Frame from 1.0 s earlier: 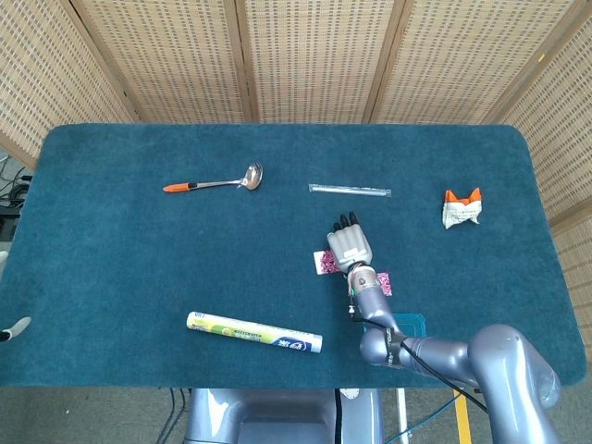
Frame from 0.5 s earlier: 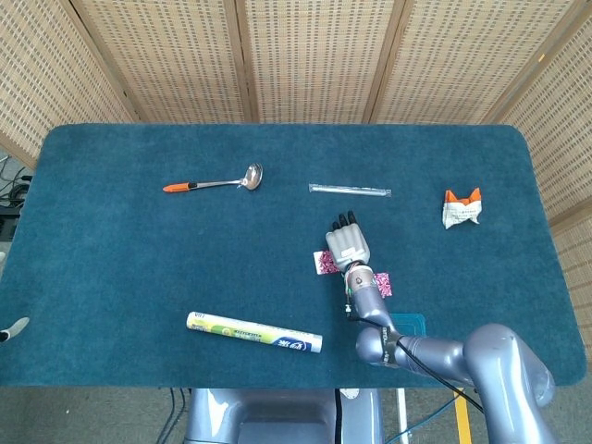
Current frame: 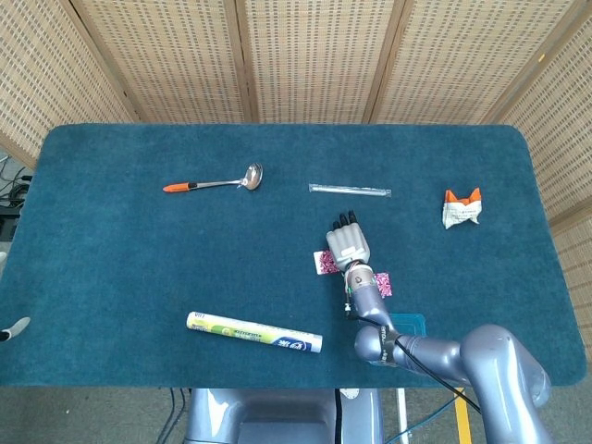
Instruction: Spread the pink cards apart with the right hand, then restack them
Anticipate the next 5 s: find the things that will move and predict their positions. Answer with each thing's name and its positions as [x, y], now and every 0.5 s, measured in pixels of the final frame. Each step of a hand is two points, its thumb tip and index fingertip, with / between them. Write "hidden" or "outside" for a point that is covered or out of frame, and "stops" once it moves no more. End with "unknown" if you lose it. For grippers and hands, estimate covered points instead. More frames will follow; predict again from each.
pink patterned card: [335, 261] [335, 261] [335, 261] [335, 261] [334, 261] [334, 261] [332, 259] [345, 258] [360, 264] [368, 277] [369, 282]
right robot hand: [339, 265]/[333, 250] [339, 265]/[333, 250] [340, 265]/[334, 250] [340, 265]/[333, 250] [339, 265]/[332, 250] [338, 265]/[331, 250] [337, 263]/[330, 248] [352, 264]/[346, 249] [369, 270]/[362, 255] [379, 282]/[372, 264] [382, 286]/[374, 269]

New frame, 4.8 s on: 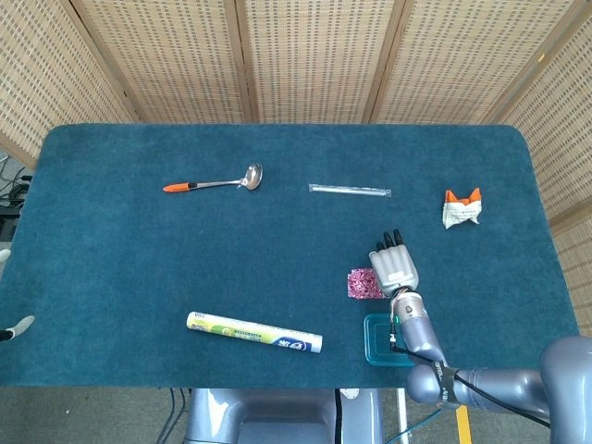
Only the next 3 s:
left robot hand: [33, 317]/[9, 251] [32, 317]/[8, 251] [32, 318]/[7, 251] [32, 318]/[7, 251] [33, 319]/[8, 252] [37, 321]/[13, 255] [48, 325]/[26, 260]
right robot hand: [382, 286]/[375, 268] [382, 287]/[374, 268] [386, 285]/[377, 260] [389, 279]/[379, 247] [400, 266]/[394, 231] [432, 269]/[430, 237] [472, 290]/[475, 257]

